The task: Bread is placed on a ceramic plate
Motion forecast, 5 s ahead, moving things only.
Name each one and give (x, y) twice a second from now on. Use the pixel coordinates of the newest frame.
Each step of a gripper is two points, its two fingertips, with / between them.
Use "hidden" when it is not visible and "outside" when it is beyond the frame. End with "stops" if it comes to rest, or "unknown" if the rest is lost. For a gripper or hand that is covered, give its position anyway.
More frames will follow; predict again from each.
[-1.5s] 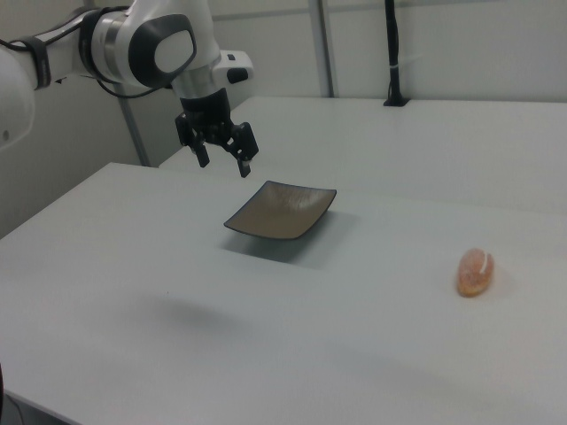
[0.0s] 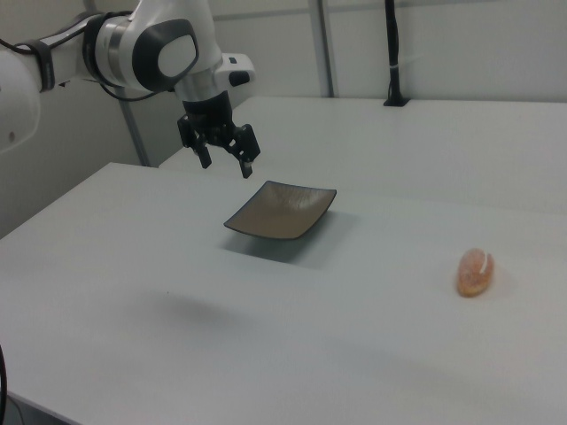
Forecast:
oval bread roll: (475, 273) (475, 273) (475, 273) (475, 273) (475, 273) (475, 273) (475, 273) (475, 273) (475, 271) (476, 269) (459, 224)
gripper: (247, 176)/(209, 168) (249, 175)/(212, 166) (259, 176)/(221, 170) (319, 171)/(280, 167) (412, 182)/(368, 178) (479, 212)/(434, 206) (506, 259)/(462, 251) (499, 271)/(457, 262) (493, 273)/(455, 264) (484, 270)/(469, 266) (481, 230)/(470, 228)

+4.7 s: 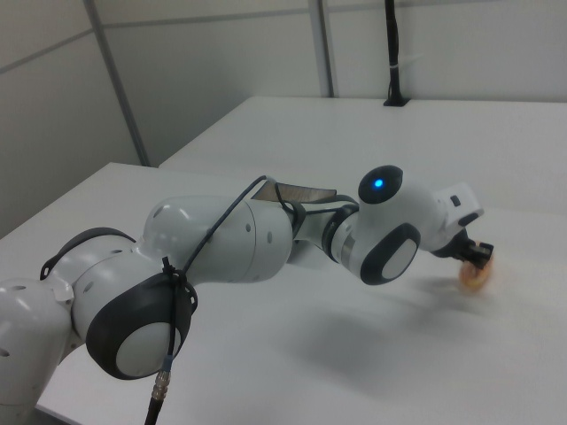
oval bread roll: (476, 268) (451, 204) (382, 170) (323, 161) (297, 174) (285, 190) (288, 205) (287, 208) (286, 211) stops
gripper: (483, 264)/(471, 262) (468, 202)/(457, 201) (390, 163)/(380, 161) (324, 157)/(315, 155) (295, 165)/(286, 163) (290, 190)/(281, 189) (295, 204)/(278, 200) (299, 197)/(270, 192) (287, 165)/(258, 159) (227, 143)/(198, 133) (190, 156)/(153, 147)

